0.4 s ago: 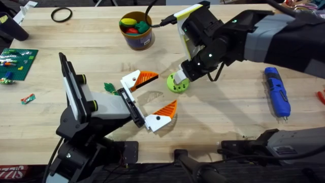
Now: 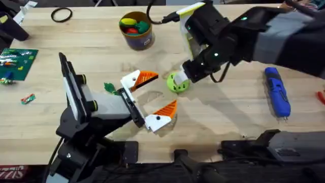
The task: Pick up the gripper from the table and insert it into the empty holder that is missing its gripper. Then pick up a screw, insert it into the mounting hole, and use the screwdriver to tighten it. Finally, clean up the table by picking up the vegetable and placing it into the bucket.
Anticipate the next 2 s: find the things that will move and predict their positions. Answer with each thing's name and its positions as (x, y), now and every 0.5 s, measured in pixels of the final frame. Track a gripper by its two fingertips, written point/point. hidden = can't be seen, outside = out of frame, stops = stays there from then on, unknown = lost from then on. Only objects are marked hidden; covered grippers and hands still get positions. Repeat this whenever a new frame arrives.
right gripper: (174, 81)/(177, 84) (166, 96)/(169, 99) (167, 97)/(170, 99) (169, 95)/(172, 97) (172, 85)/(175, 88)

